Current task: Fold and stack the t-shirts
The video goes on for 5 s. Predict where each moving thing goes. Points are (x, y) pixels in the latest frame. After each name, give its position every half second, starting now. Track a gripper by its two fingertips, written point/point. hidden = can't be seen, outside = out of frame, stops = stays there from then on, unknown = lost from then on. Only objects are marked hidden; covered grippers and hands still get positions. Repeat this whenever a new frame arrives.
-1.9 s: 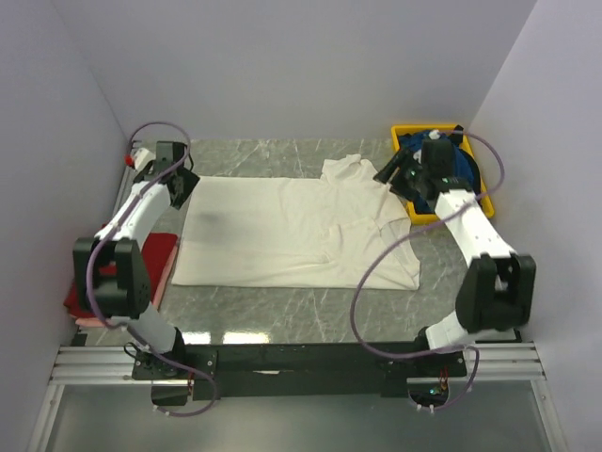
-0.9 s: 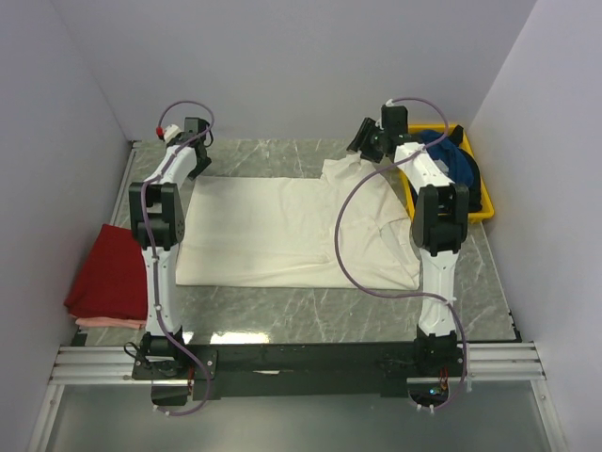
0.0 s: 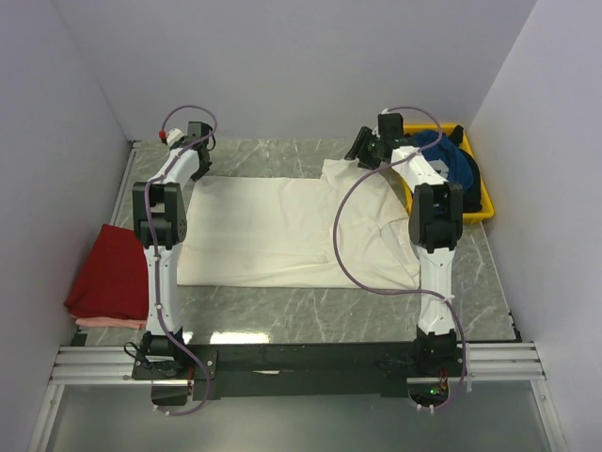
white t-shirt: (300, 231) (300, 231) (300, 231) (300, 231) (299, 230) (298, 226) (294, 230) (295, 237) (295, 241) (295, 245) (295, 247)
robot's left gripper: (197, 177)/(197, 177) (195, 178)/(195, 178) (195, 178)/(195, 178) (194, 178)/(194, 178) (191, 179)/(191, 179) (189, 175)/(189, 175) (184, 173)/(184, 173) (183, 197)/(183, 197) (181, 210)/(181, 210) (179, 218)/(179, 218) (178, 224)/(178, 224)
robot's right gripper: (346, 158)/(358, 165) (345, 158)/(357, 165) (347, 158)/(353, 163) (355, 157)/(355, 157) (356, 157)/(356, 157) (362, 147)/(362, 147) (365, 170)/(365, 170) (368, 198)/(368, 198) (371, 213)/(371, 213) (372, 229)/(372, 229) (373, 237)/(373, 237)

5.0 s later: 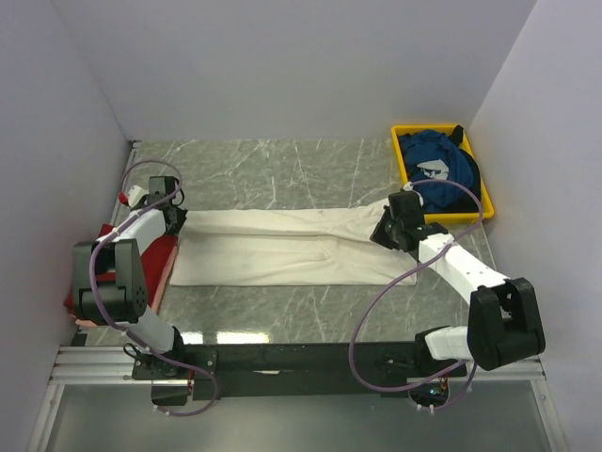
robot's left gripper: (178, 224)/(178, 224) (178, 225)/(178, 225) (178, 228)/(178, 227) (171, 233)/(184, 210) (234, 213)/(253, 198) (301, 214)/(325, 208) (332, 222)/(354, 224) (342, 229)/(361, 233) (347, 234)/(356, 237) (343, 239)/(345, 240) (342, 232)/(344, 232)
robot's right gripper: (373, 237)/(373, 237) (370, 245)/(370, 245) (367, 250)/(367, 250) (365, 237)/(374, 241) (373, 227)/(383, 233) (374, 247)/(374, 247) (376, 264)/(376, 264) (373, 272)/(375, 273) stops

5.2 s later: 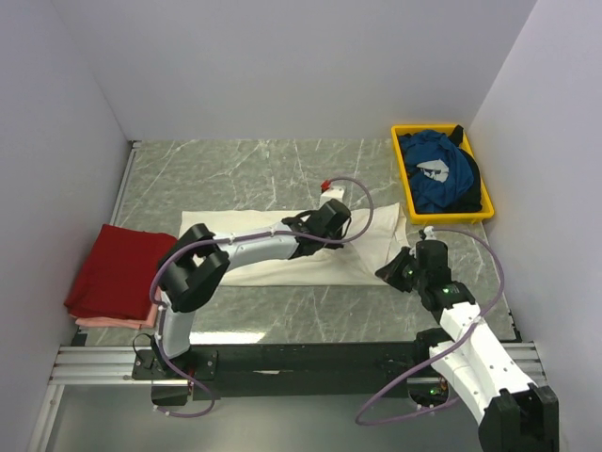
robot's left gripper: (337, 237)/(339, 238) (330, 246)/(330, 246) (327, 250)/(327, 250) (323, 243)/(323, 243) (316, 224)/(320, 223) (305, 227)/(320, 224) (334, 225)/(334, 225) (329, 244)/(329, 244) (294, 229)/(304, 228) (250, 263)/(254, 262) (260, 275)/(265, 274)
robot's right gripper: (377, 273)/(377, 273) (374, 280)/(374, 280) (377, 270)/(377, 270) (375, 238)/(375, 238) (372, 233)/(372, 233) (375, 220)/(384, 225) (367, 228)/(374, 232) (369, 242)/(375, 247) (365, 235)/(374, 240) (351, 237)/(362, 242) (342, 217)/(353, 220)

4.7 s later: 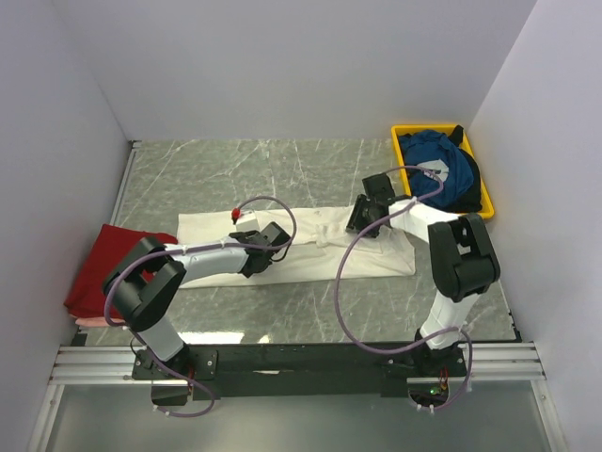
white t-shirt: (293, 245) (287, 258) (297, 277) (295, 275) (295, 273) (295, 269) (285, 260) (274, 245) (271, 240) stops
robot's left gripper: (251, 264)/(255, 263) (277, 287)/(282, 285) (315, 301)/(320, 299) (298, 235)/(311, 229) (304, 193)/(332, 198) (305, 204)/(331, 213) (287, 191)/(313, 190) (257, 177)/(280, 165) (250, 174)/(274, 160) (223, 271)/(240, 257) (216, 295)/(231, 277)
robot's right gripper: (348, 230)/(359, 234) (335, 207)/(346, 210) (310, 202)/(322, 202) (320, 186)/(335, 189) (362, 200)/(375, 208) (362, 210)/(375, 218) (360, 214)/(373, 221) (354, 218)/(368, 225) (337, 246)/(352, 250) (320, 309)/(329, 311) (305, 334)/(313, 335)

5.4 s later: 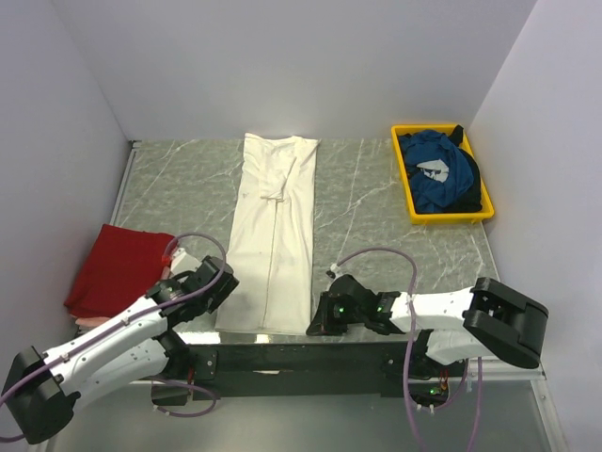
white t-shirt: (271, 240) (280, 239) (282, 242) (283, 243) (285, 244) (286, 244) (286, 234) (285, 218) (285, 212) (284, 208) (284, 206)
robot's left gripper: (221, 295)/(235, 280) (244, 302)/(258, 292) (235, 328)/(245, 322) (232, 340)/(241, 335) (243, 337)/(243, 337) (244, 340)/(244, 340) (254, 295)/(254, 295) (254, 246)/(254, 246) (251, 223)/(251, 223) (250, 211)/(250, 211) (236, 214)/(257, 198)
robot's right gripper: (307, 332)/(307, 332) (332, 319)/(332, 319) (330, 333)/(330, 333) (332, 334)/(332, 334) (333, 335)/(333, 335) (339, 341)/(339, 341) (331, 298)/(331, 298) (324, 242)/(324, 242) (321, 218)/(321, 218) (322, 203)/(322, 203) (320, 201)/(330, 205)

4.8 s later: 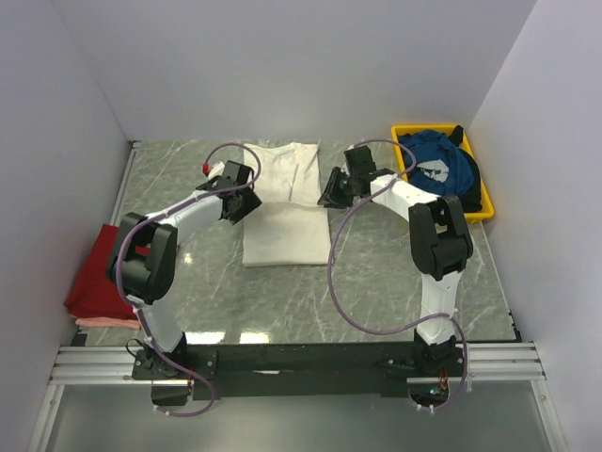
robot's left gripper: (242, 216)/(256, 206) (253, 205)/(256, 203) (270, 248)/(270, 248) (262, 260)/(262, 260) (254, 259)/(254, 259) (250, 263)/(250, 263) (242, 258)/(248, 253) (235, 265)/(244, 257) (243, 267)/(250, 260) (248, 264)/(248, 264) (246, 269)/(246, 269)
robot's right gripper: (319, 203)/(324, 205) (311, 205)/(320, 208) (290, 255)/(295, 256) (303, 262)/(308, 262) (322, 260)/(327, 262) (326, 261)/(330, 262) (327, 251)/(337, 255) (332, 255)/(343, 259) (328, 257)/(339, 261) (330, 261)/(332, 261) (332, 265)/(332, 265)

